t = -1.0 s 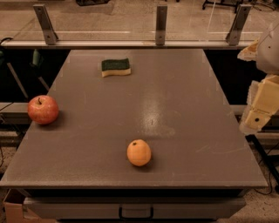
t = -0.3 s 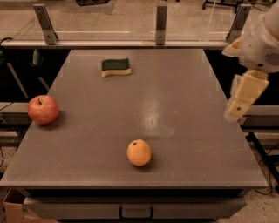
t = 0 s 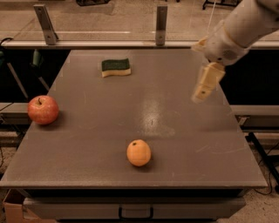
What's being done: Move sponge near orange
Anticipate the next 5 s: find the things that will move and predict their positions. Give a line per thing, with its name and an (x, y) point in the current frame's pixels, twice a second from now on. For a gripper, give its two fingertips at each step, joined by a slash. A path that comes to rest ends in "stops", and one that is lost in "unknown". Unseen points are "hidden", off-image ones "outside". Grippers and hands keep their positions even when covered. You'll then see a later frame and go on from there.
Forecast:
green and yellow sponge: (116, 68) (116, 68) (116, 68) (116, 68) (116, 68) (118, 66) (123, 61) (139, 69) (152, 87) (156, 99) (160, 111)
robot gripper: (192, 47)/(196, 101) (162, 43)/(161, 89) (140, 43)/(135, 81) (127, 48)/(119, 78) (123, 58)/(114, 80) (123, 60)/(120, 74) (129, 56)/(128, 69) (145, 58)/(147, 77) (158, 72)/(161, 94) (161, 83)/(167, 105) (163, 93)/(172, 117)

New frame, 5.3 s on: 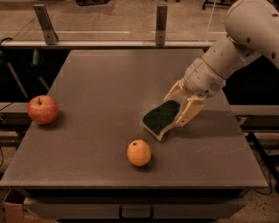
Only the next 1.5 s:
green and yellow sponge: (162, 119) (164, 125) stops
robot gripper: (165, 101)/(176, 125) (163, 98)/(184, 135) (168, 89)/(194, 136) (173, 81)/(202, 133)

